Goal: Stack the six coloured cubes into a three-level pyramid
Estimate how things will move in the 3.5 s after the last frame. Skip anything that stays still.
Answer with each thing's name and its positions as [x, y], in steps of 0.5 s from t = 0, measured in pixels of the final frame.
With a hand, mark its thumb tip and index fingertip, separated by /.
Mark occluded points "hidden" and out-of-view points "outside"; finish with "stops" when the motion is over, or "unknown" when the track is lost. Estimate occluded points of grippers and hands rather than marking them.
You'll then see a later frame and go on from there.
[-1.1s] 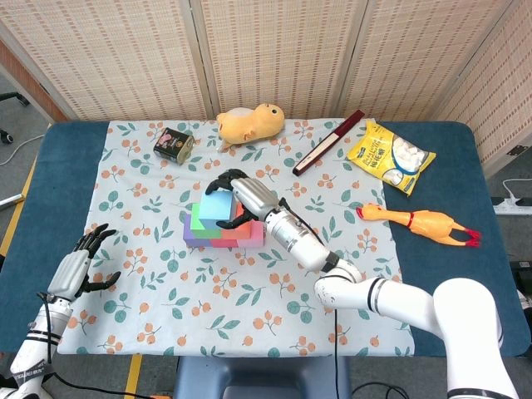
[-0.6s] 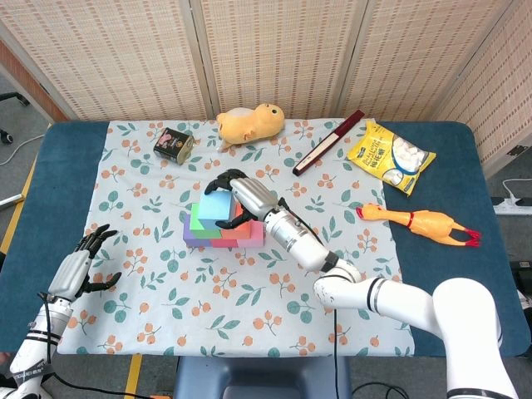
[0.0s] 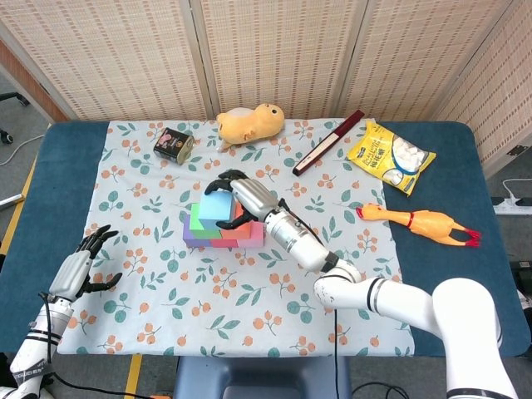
left robot hand: [121, 273]/[118, 232] [122, 273]/[119, 231] [122, 272]/[119, 231] [122, 272]/[119, 230] [122, 272]/[118, 229] [113, 272]/[109, 229] [81, 270]/[71, 228] [47, 304]/[36, 263]
right robot hand: [216, 224]/[205, 193] [219, 225]/[207, 188] [219, 225]/[207, 187] [218, 223]/[204, 186] [220, 223]/[204, 179] [233, 221]/[219, 164] [282, 214]/[279, 151] [394, 264]/[407, 204]

